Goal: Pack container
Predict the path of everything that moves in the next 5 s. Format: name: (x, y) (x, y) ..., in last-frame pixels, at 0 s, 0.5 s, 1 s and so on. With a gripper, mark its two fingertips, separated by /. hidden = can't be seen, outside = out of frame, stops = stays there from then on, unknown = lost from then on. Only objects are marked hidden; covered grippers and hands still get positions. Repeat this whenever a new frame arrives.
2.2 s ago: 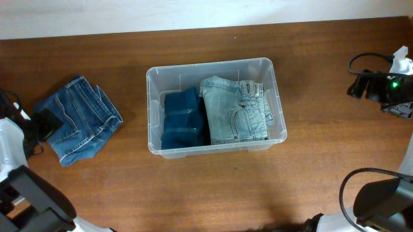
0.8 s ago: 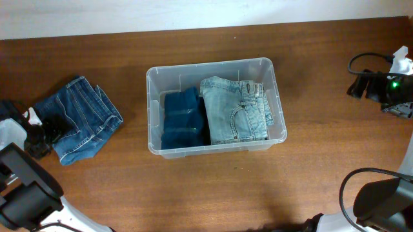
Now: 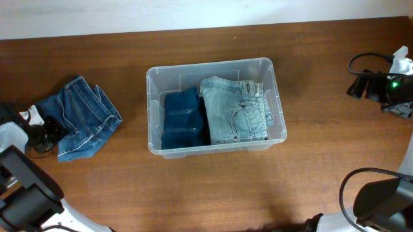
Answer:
folded medium-blue jeans: (81, 119) (77, 107) (74, 96) (71, 85) (157, 58) (211, 73) (210, 88) (203, 96) (197, 104) (191, 108) (190, 108)
robot's left gripper: (67, 133)/(68, 132) (71, 136)/(72, 134) (52, 117)/(54, 115) (62, 81)/(64, 79) (156, 56)/(159, 55) (206, 72)/(209, 71) (204, 87)/(207, 86) (190, 102)/(193, 101) (177, 112)/(181, 111) (152, 113)/(185, 108) (172, 72)/(178, 72)

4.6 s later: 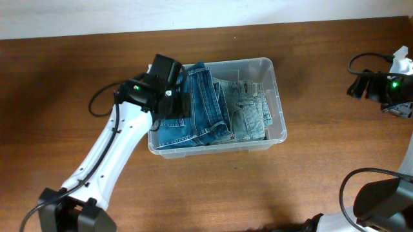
robot's left gripper: (151, 110)/(184, 107) (180, 72)/(180, 72) (202, 90)/(202, 90) (204, 89)/(204, 89) (207, 106)/(207, 106) (216, 127)/(216, 127) (185, 99)/(204, 101) (160, 91)/(198, 93) (160, 93)/(197, 94) (139, 130)/(178, 133) (133, 158)/(167, 161)

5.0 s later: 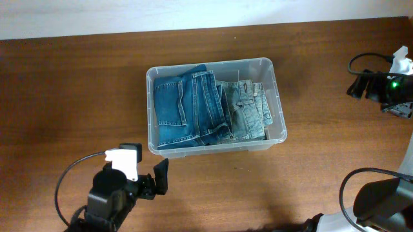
robot's left gripper: (133, 158)/(167, 161) (124, 145)/(157, 149) (112, 145)/(149, 151) (111, 149)/(147, 153) (108, 150)/(144, 153) (106, 150)/(142, 152) (98, 152)/(135, 151) stops
robot's right gripper: (350, 95)/(383, 109) (350, 96)/(383, 109) (350, 95)/(383, 109) (350, 95)/(383, 109) (350, 95)/(383, 109) (350, 96)/(383, 109) (350, 96)/(383, 109) (350, 96)/(383, 109) (349, 95)/(382, 109) (284, 96)/(320, 91) (276, 133)/(317, 112)

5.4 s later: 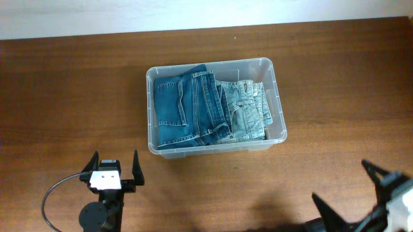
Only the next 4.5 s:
robot's right gripper: (299, 187)/(344, 162) (292, 177)/(337, 159) (281, 144)/(323, 130) (281, 136)/(317, 129) (285, 136)/(320, 133) (283, 141)/(316, 138) stops

